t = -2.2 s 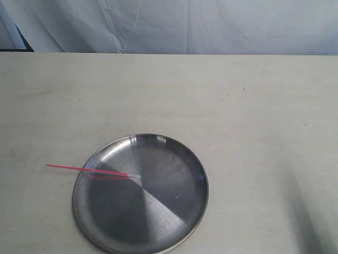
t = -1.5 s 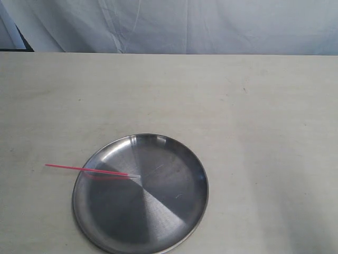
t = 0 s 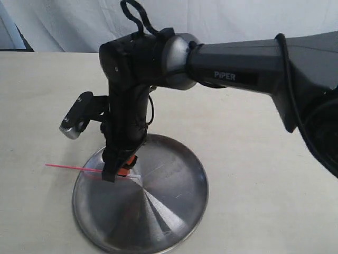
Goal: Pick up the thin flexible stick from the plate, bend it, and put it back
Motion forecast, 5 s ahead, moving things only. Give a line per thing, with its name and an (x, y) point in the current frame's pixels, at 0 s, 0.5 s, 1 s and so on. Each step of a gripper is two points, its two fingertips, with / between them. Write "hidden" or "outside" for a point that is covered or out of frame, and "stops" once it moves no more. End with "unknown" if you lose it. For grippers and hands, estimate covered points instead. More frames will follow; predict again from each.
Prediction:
thin pink flexible stick: (93, 170) (93, 170) (94, 170) (97, 166) (93, 155) (97, 136) (134, 125) (181, 114) (204, 119) (196, 126) (189, 135)
robot's left gripper: outside outside outside outside outside outside outside outside (95, 94)/(93, 83) (156, 98)/(165, 90) (184, 106)/(206, 101)
robot's right gripper: (119, 175)/(128, 153) (110, 178)/(118, 156) (119, 186)/(127, 164) (122, 181)/(124, 177) (126, 176)/(127, 174) (118, 143)/(119, 140) (157, 171)/(159, 168) (211, 178)/(214, 175) (213, 195)/(216, 192) (196, 186)/(199, 184) (190, 194)/(193, 192)

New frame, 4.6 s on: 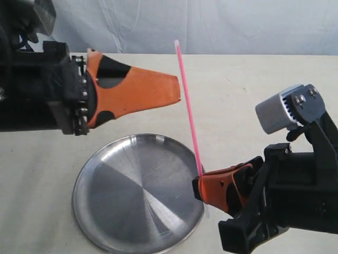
thin pink flexible stick: (193, 129) (187, 137) (190, 133) (193, 129) (197, 127) (200, 125) (195, 125) (194, 122) (191, 120) (185, 124) (183, 124)
robot's left gripper: (164, 96)/(179, 90) (191, 100)/(210, 95) (211, 76)/(212, 76) (217, 79)/(218, 79) (208, 83)/(209, 83) (221, 78)/(222, 78) (225, 74)/(226, 74) (202, 88)/(203, 88) (218, 80)/(219, 80) (211, 86)/(211, 86) (194, 94)/(195, 95)
robot's right gripper: (194, 188)/(196, 186) (190, 198)/(193, 195) (190, 190)/(193, 188) (173, 180)/(199, 161) (184, 192)/(185, 191) (184, 189)/(185, 188) (171, 156)/(172, 155) (189, 142)/(190, 142) (171, 185)/(172, 184) (172, 175)/(173, 174) (173, 142)/(174, 141)

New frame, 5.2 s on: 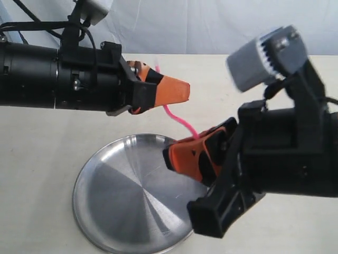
thin pink flexible stick: (183, 122) (179, 128) (184, 120) (182, 118) (183, 119) (180, 118) (184, 110) (188, 111) (193, 115) (200, 111) (192, 114)
robot's left gripper: (194, 95)/(195, 95) (204, 82)/(205, 82) (196, 84)/(197, 84) (204, 74)/(205, 74) (198, 71)/(198, 71) (215, 74)/(216, 74) (215, 69)/(215, 69) (202, 59)/(203, 59) (219, 75)/(220, 75) (208, 85)/(209, 85) (208, 67)/(209, 67)
robot's right gripper: (168, 151)/(169, 150) (163, 189)/(164, 188) (166, 161)/(167, 160) (163, 180)/(164, 179) (166, 163)/(167, 162) (166, 172)/(167, 171) (177, 151)/(178, 150) (190, 135)/(191, 135) (185, 165)/(186, 165) (195, 128)/(196, 127) (190, 163)/(191, 162)

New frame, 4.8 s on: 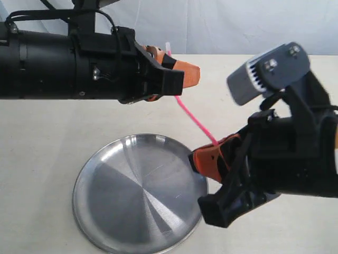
thin pink flexible stick: (194, 119) (188, 107) (190, 102) (192, 105) (209, 102) (195, 94) (199, 89) (187, 92) (174, 96) (172, 97) (173, 108)
robot's left gripper: (205, 78)/(206, 78) (210, 64)/(211, 64) (220, 67)/(221, 67) (201, 66)/(202, 67) (212, 89)/(213, 90) (215, 45)/(216, 45) (194, 56)/(195, 57) (188, 21)/(189, 21) (187, 101)/(188, 102) (158, 59)/(159, 60) (140, 25)/(141, 26)
robot's right gripper: (193, 156)/(194, 155) (189, 156)/(190, 155) (189, 143)/(190, 142) (198, 145)/(199, 144) (223, 113)/(224, 113) (189, 131)/(190, 131) (198, 116)/(200, 116) (169, 149)/(170, 148) (175, 133)/(177, 132) (204, 119)/(205, 118) (162, 156)/(163, 155)

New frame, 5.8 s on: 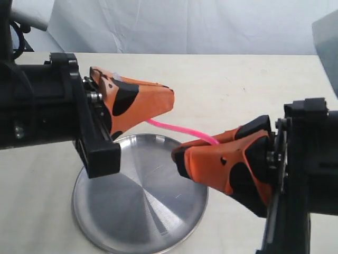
thin pink flexible stick: (178, 129) (170, 125) (161, 122) (153, 118) (159, 144) (160, 166) (160, 181) (160, 182) stops
robot's left gripper: (169, 93)/(169, 94) (161, 31)/(162, 32) (158, 37)/(159, 38) (124, 3)/(154, 30) outside outside outside (2, 28)/(2, 28) (3, 37)/(3, 37) stops
robot's right gripper: (174, 158)/(175, 156) (185, 150)/(186, 149) (179, 153)/(180, 152) (189, 173)/(190, 171) (199, 168)/(200, 167) (172, 208)/(173, 207) (157, 191)/(172, 178) (229, 70)/(229, 70) (273, 59)/(273, 59) (336, 51)/(336, 51) outside

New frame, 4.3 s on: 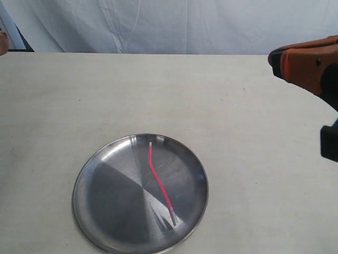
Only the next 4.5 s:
robot's left gripper: (3, 37)/(3, 37) (2, 37)/(2, 37) (2, 37)/(2, 37) (2, 37)/(2, 37) outside outside outside stops
robot's right gripper: (280, 57)/(280, 56) outside outside stops

